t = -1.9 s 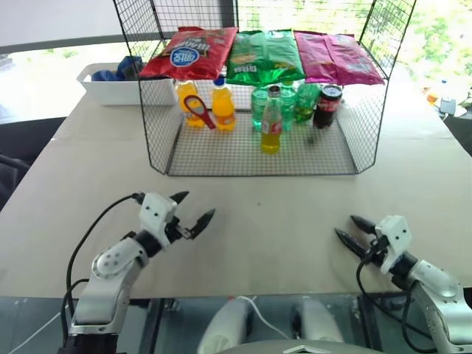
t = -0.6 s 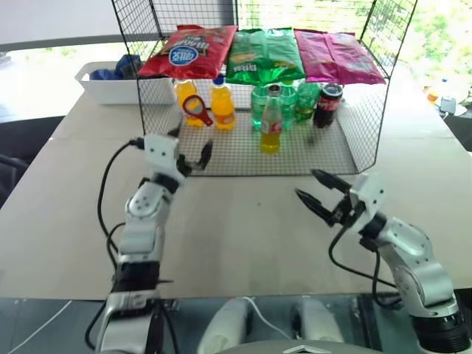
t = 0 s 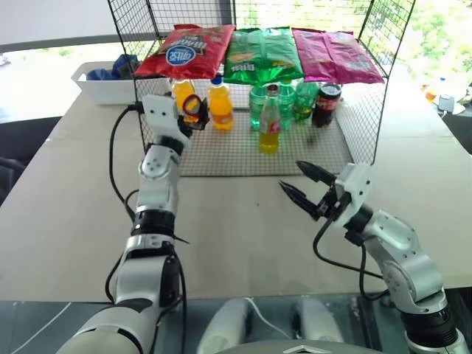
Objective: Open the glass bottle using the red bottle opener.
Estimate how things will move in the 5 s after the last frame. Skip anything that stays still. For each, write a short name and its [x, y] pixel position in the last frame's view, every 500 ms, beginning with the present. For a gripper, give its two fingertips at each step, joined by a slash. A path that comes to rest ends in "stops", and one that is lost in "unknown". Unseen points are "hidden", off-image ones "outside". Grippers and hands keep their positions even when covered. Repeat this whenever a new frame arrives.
red bottle opener: [195, 108] [196, 104] [200, 104] [212, 109] [248, 146] [267, 179] [269, 192] [273, 183] [318, 140] [330, 120] [312, 128]
left gripper: [172, 92]/[206, 97] [191, 104]/[198, 105] [198, 104]/[202, 105] [209, 108]/[213, 109] [245, 145]/[248, 148] [265, 177]/[268, 180] [268, 190]/[271, 193] [267, 184]/[272, 193] [257, 149]/[273, 163] [255, 126]/[279, 138] [260, 123]/[284, 130]
right gripper: [279, 181]/[296, 161] [275, 176]/[293, 157] [273, 174]/[290, 154] [272, 176]/[289, 156] [269, 195]/[283, 177] [266, 217]/[281, 199] [268, 223]/[276, 213] [271, 211]/[275, 206] [308, 165]/[313, 162] [320, 143]/[328, 141] [305, 150]/[314, 148]

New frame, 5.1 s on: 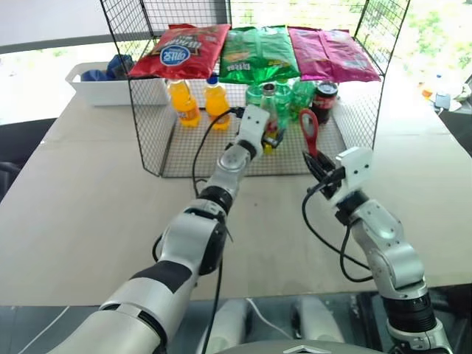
red bottle opener: [310, 130] [310, 130] [310, 131] [324, 124] [326, 117] [318, 120] [316, 121] [313, 122] [308, 121] [305, 121] [304, 121]
glass bottle of orange soda: [268, 122] [269, 122] [268, 122] [250, 128] [254, 165] [258, 185] stops
metal bottle cap: [269, 87] [270, 88] [268, 91] [246, 95] [250, 130] [257, 154] [257, 159] stops
left gripper: [260, 122]/[285, 129] [262, 120]/[283, 124] [260, 123]/[282, 128] [244, 128]/[269, 136] [250, 164]/[275, 175] [256, 167]/[281, 185] [256, 149]/[283, 176] [253, 154]/[285, 181] [254, 158]/[283, 181] stops
right gripper: [302, 152]/[311, 150] [302, 152]/[311, 150] [303, 153]/[312, 150] [316, 146]/[324, 144] [317, 139]/[326, 136] [311, 142]/[321, 139] [309, 143]/[318, 140] [306, 142]/[315, 140] [302, 142]/[312, 140] [300, 143]/[309, 140] [299, 143]/[308, 140]

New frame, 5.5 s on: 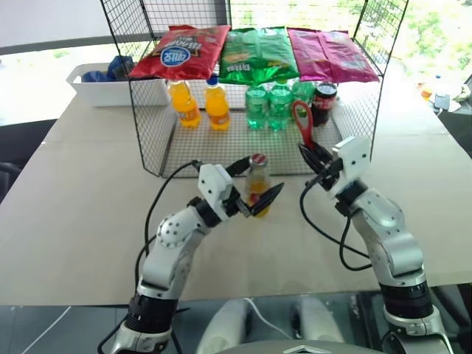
red bottle opener: [303, 122] [302, 124] [295, 128] [291, 131] [284, 154] [279, 160] [273, 155] [267, 158] [267, 156] [273, 155] [267, 108]
left gripper: [252, 156]/[284, 183] [253, 159]/[282, 178] [253, 160]/[277, 176] [256, 157]/[274, 170] [255, 156]/[272, 168] [253, 156]/[269, 168] [252, 157]/[269, 168] [251, 156]/[267, 168] [251, 156]/[267, 167] [255, 156]/[271, 167] [260, 154]/[274, 167]
right gripper: [298, 144]/[307, 141] [296, 145]/[306, 142] [292, 149]/[301, 145] [289, 152]/[298, 147] [287, 165]/[294, 160] [285, 167]/[290, 161] [282, 161]/[285, 153] [277, 161]/[280, 154] [278, 156]/[279, 150] [285, 148]/[287, 142] [284, 90]/[286, 82]

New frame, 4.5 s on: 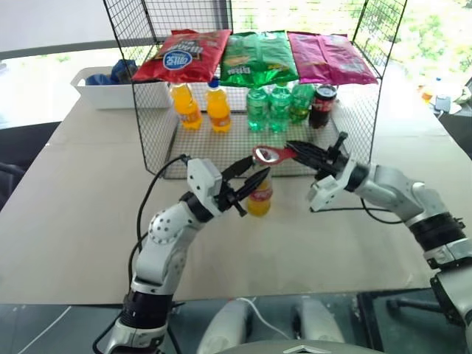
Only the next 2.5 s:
red bottle opener: [273, 155] [267, 108] [279, 98] [289, 109] [297, 156] [322, 192]
metal bottle cap: [262, 155] hidden [232, 243] [224, 239] hidden [218, 232]
left gripper: [255, 156]/[271, 167] [260, 154]/[274, 167] [256, 156]/[272, 171] [249, 160]/[274, 184] [246, 179]/[266, 205] [201, 198]/[220, 223]
right gripper: [285, 148]/[287, 142] [284, 90]/[286, 82] [295, 88]/[298, 82] [302, 116]/[308, 108] [297, 178]/[305, 173] [330, 221]/[356, 205]

